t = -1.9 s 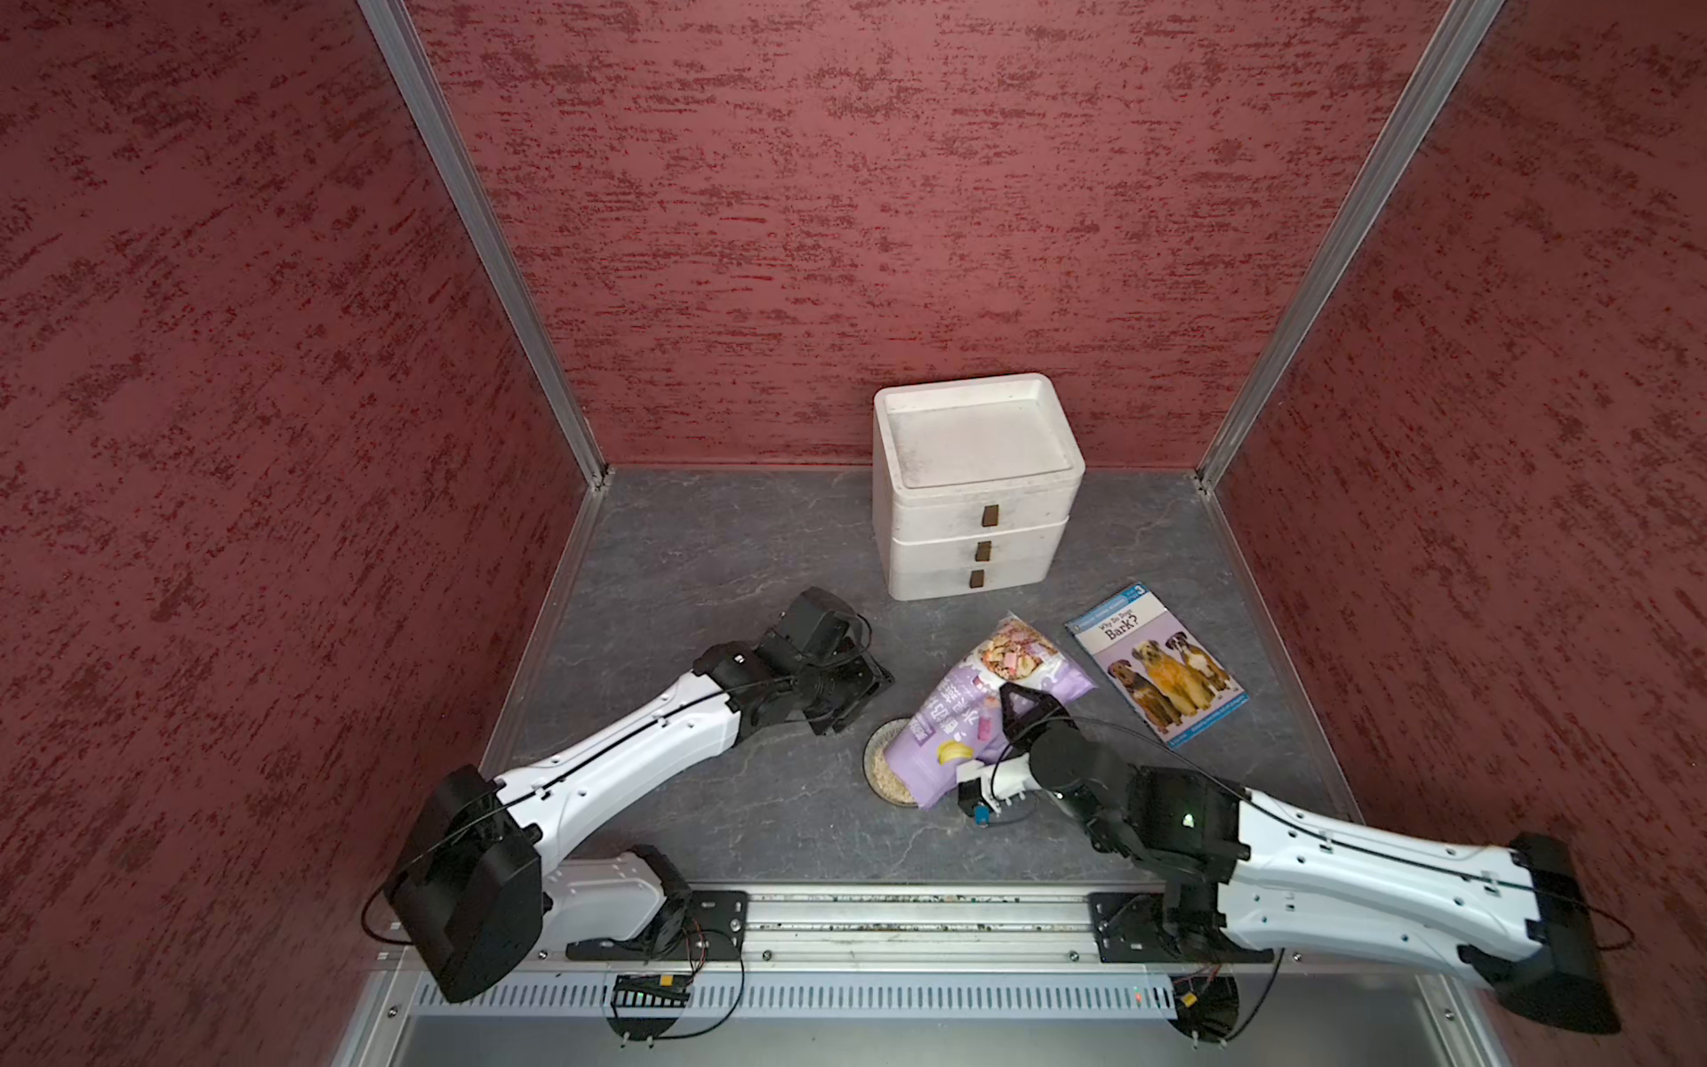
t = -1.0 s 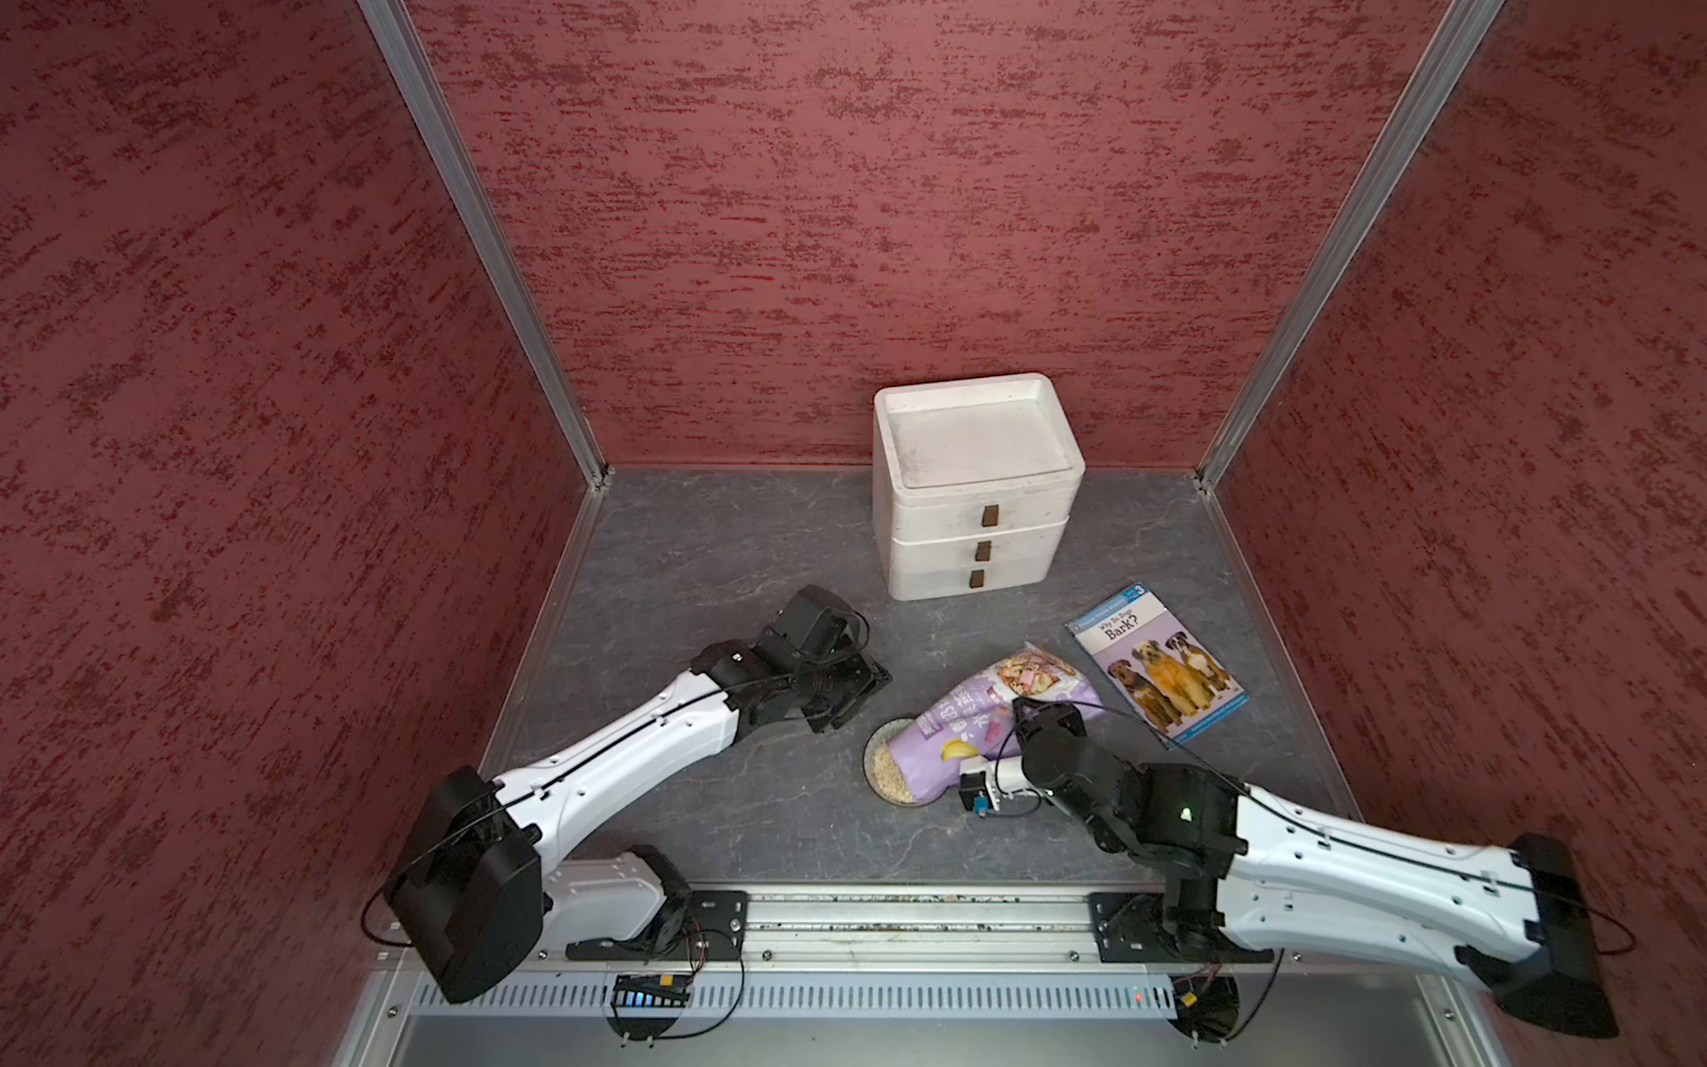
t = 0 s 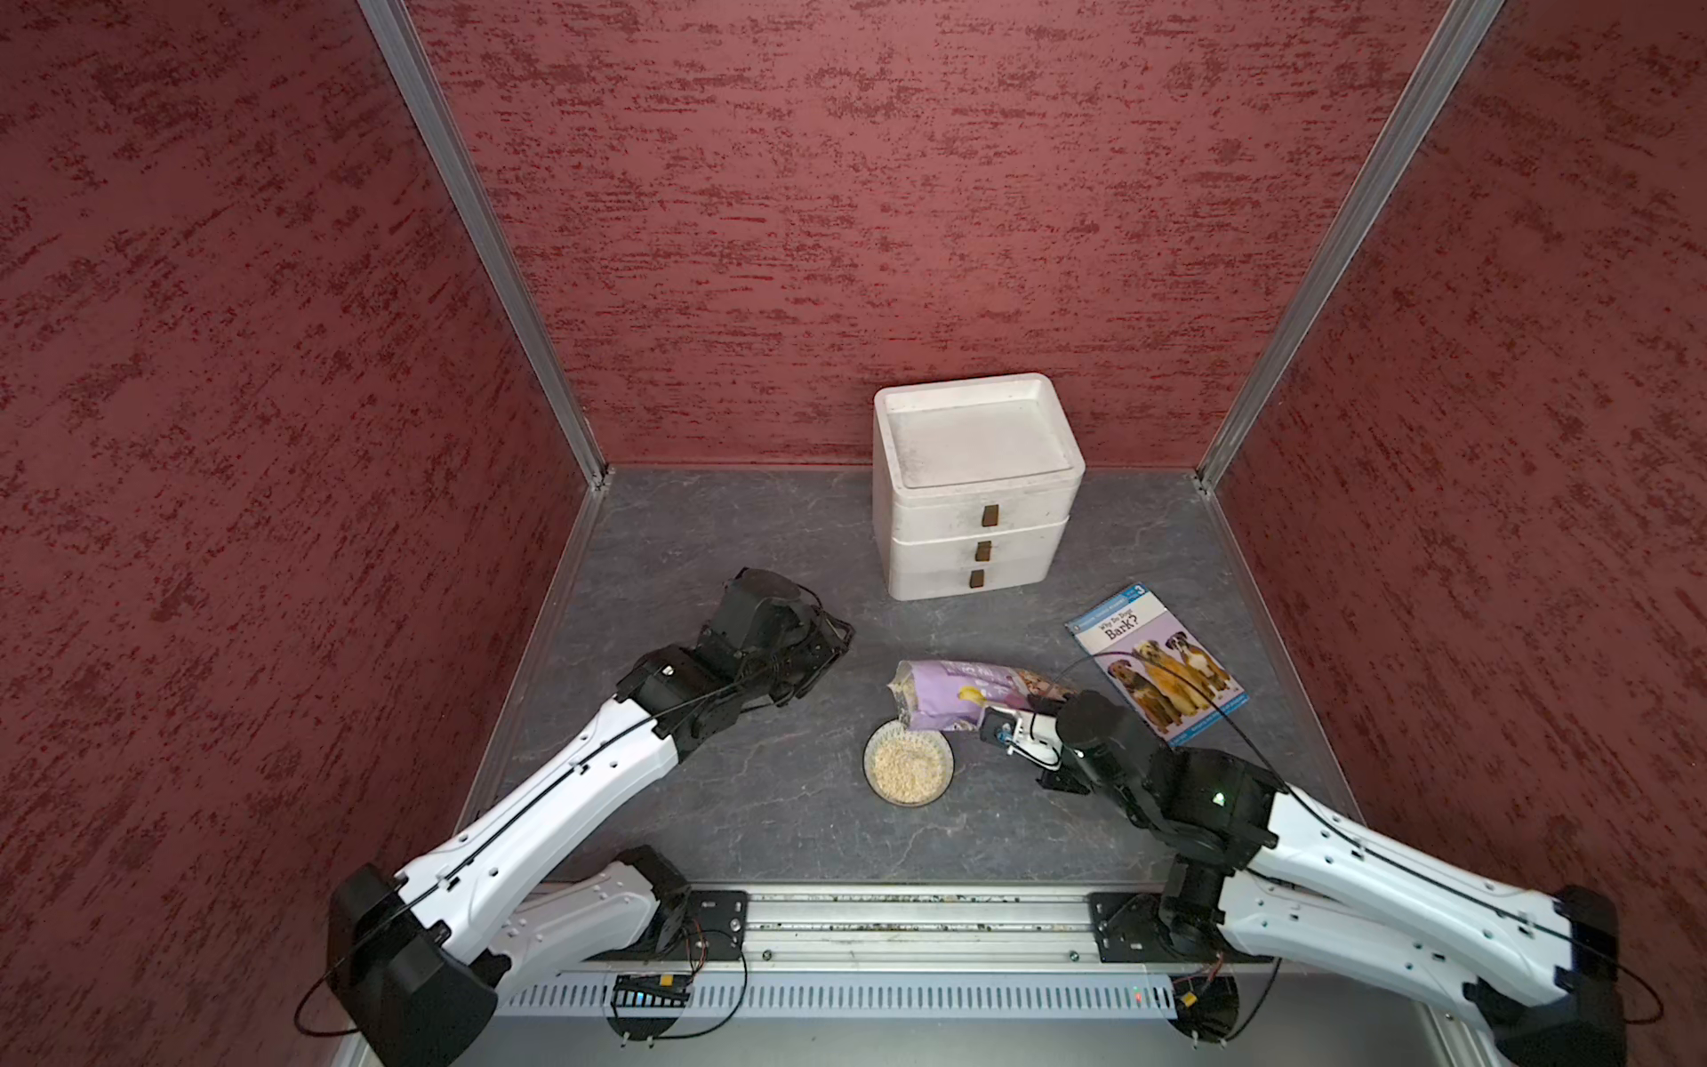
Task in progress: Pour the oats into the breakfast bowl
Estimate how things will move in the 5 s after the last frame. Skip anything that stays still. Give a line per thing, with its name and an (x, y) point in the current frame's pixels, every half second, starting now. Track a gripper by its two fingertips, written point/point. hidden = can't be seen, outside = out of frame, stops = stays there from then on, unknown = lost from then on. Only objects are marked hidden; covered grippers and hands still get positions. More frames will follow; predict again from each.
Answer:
purple oats bag: (982, 699) (976, 638) (942, 632) (945, 630) (957, 636) (957, 640) (964, 638) (1008, 638) (1019, 638) stops
robot's left gripper: (832, 653)/(853, 631) (809, 639)/(829, 616) (839, 642)/(858, 623) (875, 650)/(898, 633) (890, 638)/(912, 622) (893, 634)/(916, 618) (894, 634)/(917, 618) (896, 634)/(918, 618) (923, 626)/(945, 613) (942, 626)/(967, 614) (937, 637)/(966, 625)
robot's right gripper: (1026, 719)/(1033, 699) (1005, 678)/(1022, 665) (961, 667)/(978, 660) (955, 664)/(986, 652) (957, 645)/(1008, 625) (965, 614)/(1015, 587) (975, 636)/(1007, 616) (1004, 603)/(1048, 587) (1093, 592)/(1145, 600) (1094, 616)/(1135, 639) (1076, 615)/(1107, 638)

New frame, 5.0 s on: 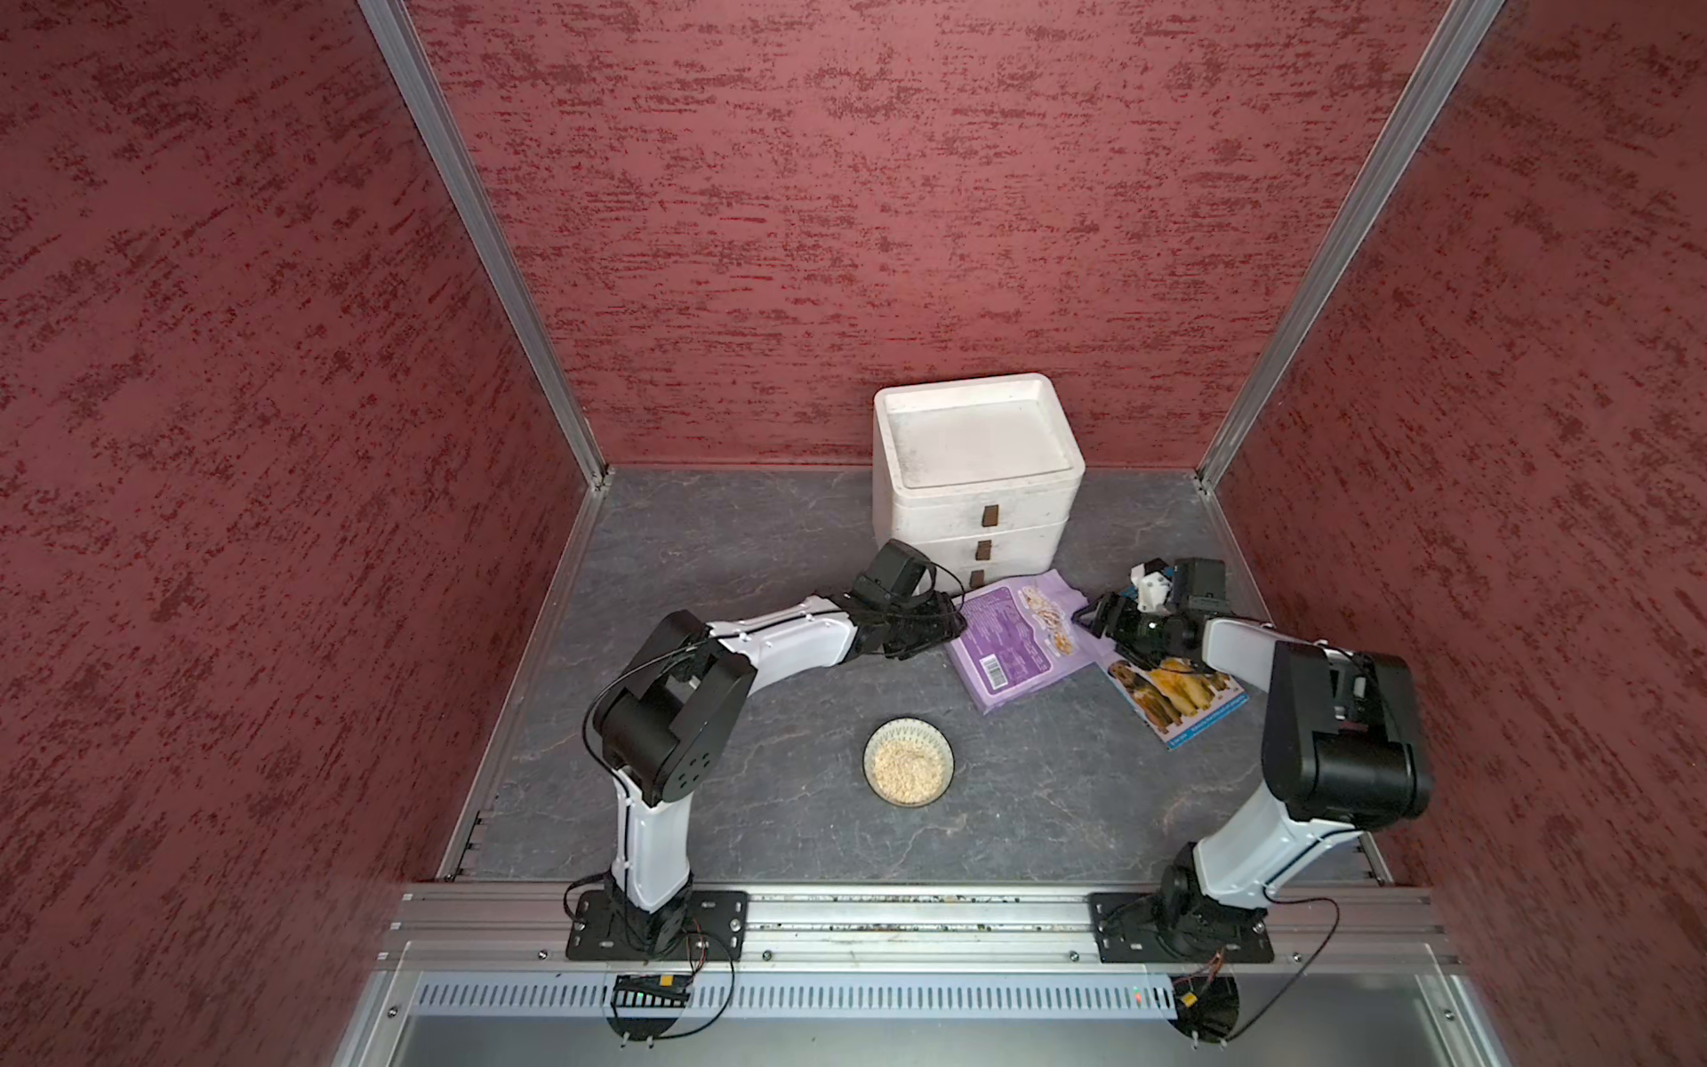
purple oats bag: (1024, 638) (1014, 628) (1003, 615) (991, 620) (987, 624) (992, 639) stops
robot's right gripper: (1076, 615)/(1107, 638) (1069, 601)/(1080, 613) (1037, 566)/(1042, 567) (998, 573)/(1015, 571) (1002, 579)/(1004, 578) (988, 610)/(1008, 600) (973, 601)/(1002, 586) (980, 601)/(1011, 588) (1004, 594)/(1007, 594) stops

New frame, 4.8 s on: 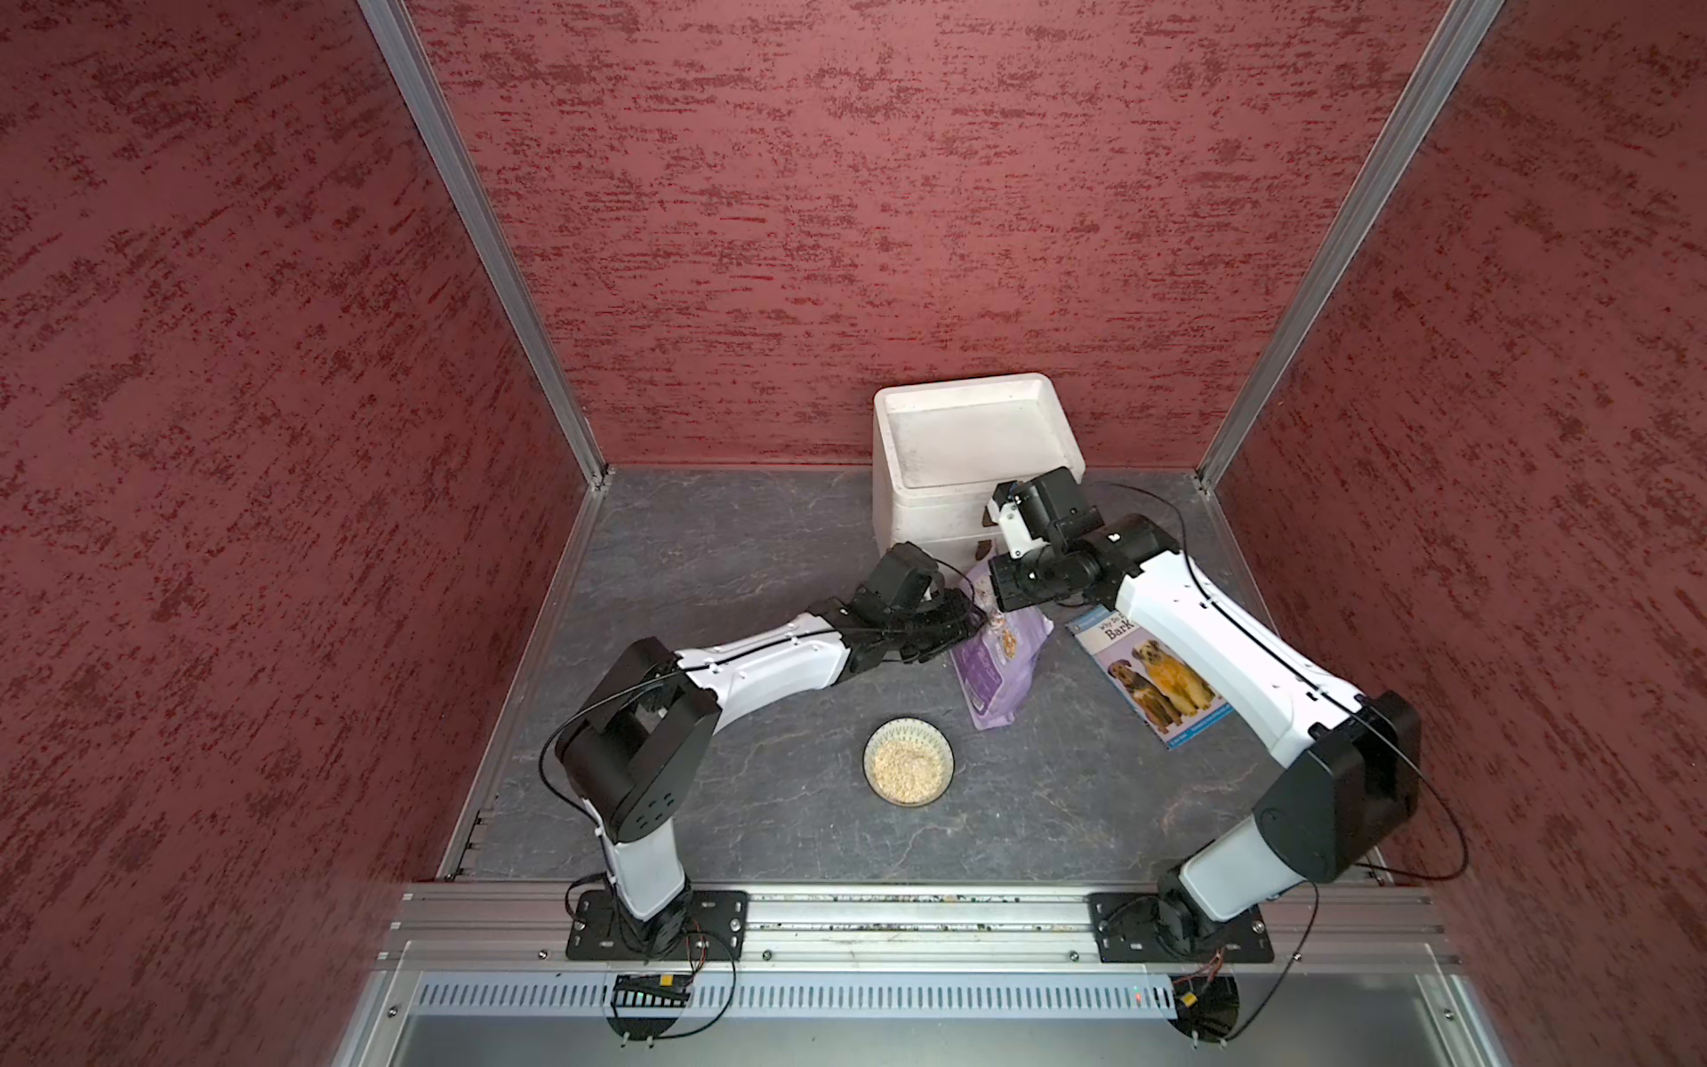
robot's left gripper: (960, 634)/(987, 620) (962, 635)/(989, 621) (962, 634)/(989, 620) (962, 632)/(990, 618) (962, 632)/(989, 619) (959, 624)/(986, 610) (952, 625)/(979, 611) (948, 629)/(975, 615) (922, 628)/(960, 611) (745, 582)/(812, 566) (619, 637)/(684, 610)
robot's right gripper: (1001, 584)/(1004, 583) (989, 567)/(1006, 562) (985, 560)/(1004, 555) (987, 556)/(989, 556) (986, 575)/(1020, 568) (1004, 592)/(1007, 592) (997, 584)/(999, 583) (983, 562)/(991, 560) (968, 566)/(1019, 553) (1063, 568)/(1134, 568) (1122, 609)/(1193, 625)

